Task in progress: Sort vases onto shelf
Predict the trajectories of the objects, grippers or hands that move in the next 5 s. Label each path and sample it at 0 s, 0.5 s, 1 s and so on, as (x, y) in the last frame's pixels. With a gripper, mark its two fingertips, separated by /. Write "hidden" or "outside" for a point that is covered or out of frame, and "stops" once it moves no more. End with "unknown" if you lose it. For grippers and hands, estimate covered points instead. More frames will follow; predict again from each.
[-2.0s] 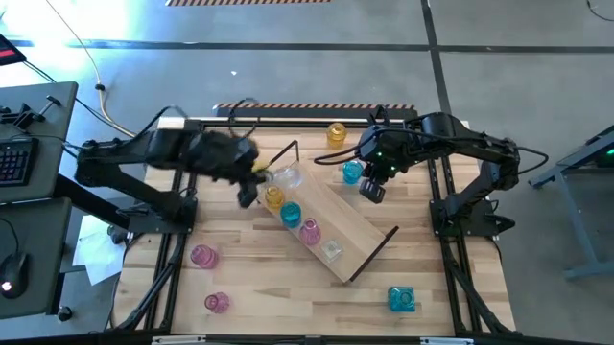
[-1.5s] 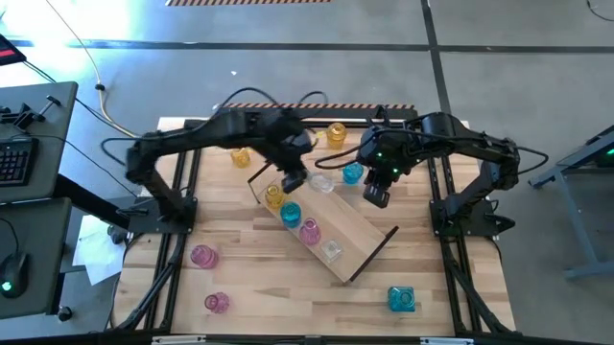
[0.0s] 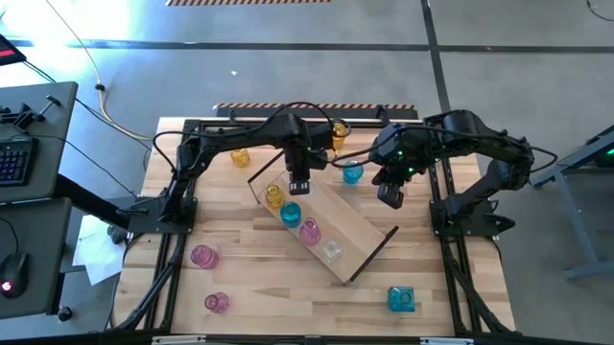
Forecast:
clear textured glass vase: (315, 180) (314, 186) (314, 191) (314, 191) (314, 191) (314, 191) (314, 191) (314, 191) (317, 193) stops
robot's left gripper: (302, 180)/(302, 181) (304, 184)/(304, 186) (309, 182)/(309, 186) (312, 178)/(312, 185) (312, 174)/(312, 182) (307, 176)/(306, 177) (305, 168)/(305, 168) (306, 177)/(306, 177) (309, 183)/(309, 183) (310, 186)/(310, 186) (313, 182)/(313, 182)

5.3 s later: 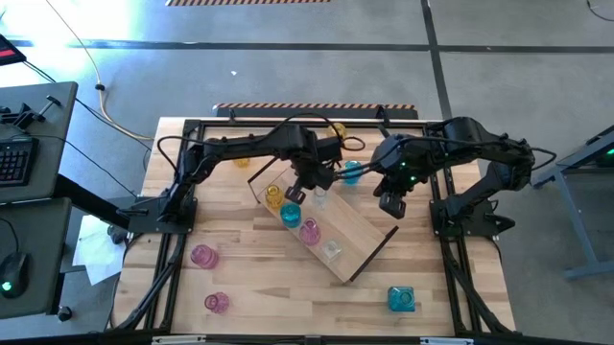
clear textured glass vase: (320, 196) (320, 192) (320, 189) (320, 180) (320, 175) (334, 169) (338, 167) stops
robot's left gripper: (314, 187)/(314, 187) (315, 195)/(315, 195) (311, 189)/(311, 189) (315, 177)/(315, 177) (305, 157)/(305, 157) (274, 134)/(274, 134) (273, 109)/(273, 109) (237, 97)/(237, 97) (177, 96)/(177, 96) (152, 98)/(152, 98) (162, 97)/(162, 97)
robot's right gripper: (375, 195)/(375, 195) (374, 195)/(374, 195) (374, 195)/(374, 195) (364, 184)/(364, 184) (351, 173)/(351, 173) (339, 169)/(340, 166) (337, 139)/(340, 133) (327, 123)/(331, 119) (329, 140)/(335, 137) (331, 137)/(336, 134) (335, 132)/(339, 128)

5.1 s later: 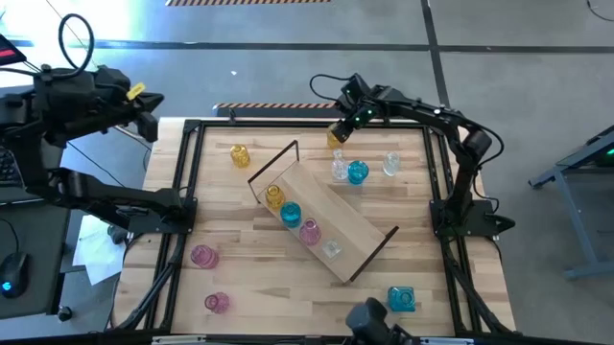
round amber glass vase: (336, 136) (333, 136) (333, 136) (334, 137) (333, 137) (331, 134) (326, 144) (317, 164) (310, 169) (302, 174) (297, 178)
robot's left gripper: (165, 97)/(165, 97) (178, 96)/(178, 96) (179, 96)/(179, 96) (179, 96)/(179, 96) (179, 96)/(179, 96) (179, 96)/(179, 96) (179, 96)/(179, 96) (179, 96)/(179, 96) (181, 100)/(181, 100) stops
robot's right gripper: (335, 132)/(340, 128) (332, 137)/(335, 132) (333, 137)/(336, 133) (333, 140)/(336, 136) (334, 137)/(335, 136) (331, 132)/(331, 132) (331, 136)/(331, 136) (312, 162)/(312, 161) (299, 171)/(299, 171) stops

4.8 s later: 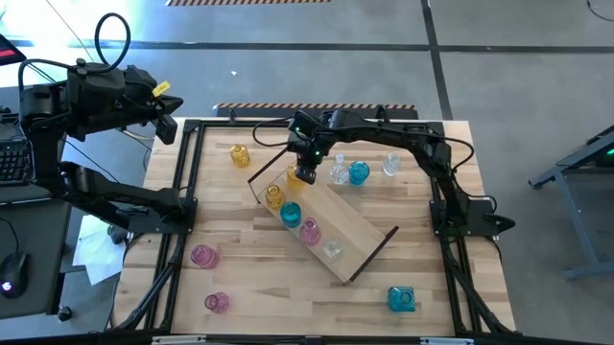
robot's right gripper: (297, 173)/(297, 172) (296, 173)/(297, 170) (296, 171)/(297, 168) (307, 164)/(307, 163) (301, 167)/(301, 167) (299, 175)/(299, 175) (297, 176)/(297, 176) (314, 161)/(314, 161) (310, 168)/(310, 168) (304, 175)/(304, 175) (300, 176)/(300, 176)

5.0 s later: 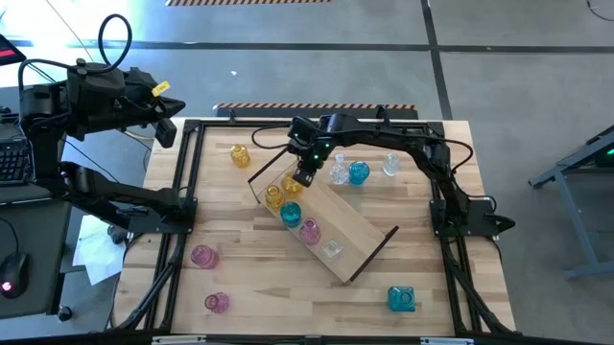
robot's left gripper: (185, 105)/(185, 105) (185, 105)/(185, 105) (185, 105)/(185, 105) (185, 105)/(185, 105) (169, 105)/(169, 105) (159, 106)/(159, 106) (158, 106)/(158, 106) (159, 108)/(159, 108) (160, 110)/(160, 110) stops
robot's right gripper: (300, 176)/(300, 176) (299, 177)/(299, 177) (298, 171)/(298, 171) (305, 163)/(307, 160) (328, 159)/(335, 151) (330, 161)/(339, 156) (327, 159)/(336, 154) (325, 154)/(335, 149) (331, 152)/(344, 147) (330, 153)/(345, 150) (329, 163)/(344, 160)

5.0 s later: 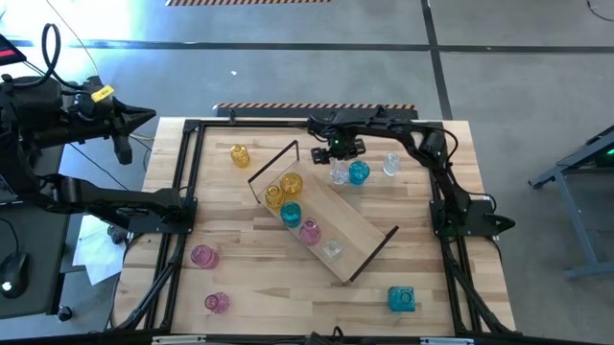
clear textured glass vase: (339, 171) (341, 172) (339, 174) (336, 166) (343, 149) (355, 155) (359, 179) (344, 180) (335, 188) (332, 195) (330, 200)
robot's left gripper: (158, 113)/(158, 113) (146, 114)/(146, 114) (147, 114)/(147, 114) (147, 114)/(147, 114) (152, 113)/(152, 113) (180, 106)/(180, 106) (213, 107)/(213, 107) (235, 110)/(235, 110) (233, 107)/(233, 107) stops
robot's right gripper: (329, 163)/(344, 160) (334, 165)/(342, 163) (333, 167)/(337, 166) (324, 157)/(327, 155) (327, 132)/(331, 130) (348, 133)/(352, 131) (348, 161)/(352, 159) (333, 180)/(337, 178) (324, 188)/(327, 185) (321, 196)/(323, 193) (319, 198)/(320, 194)

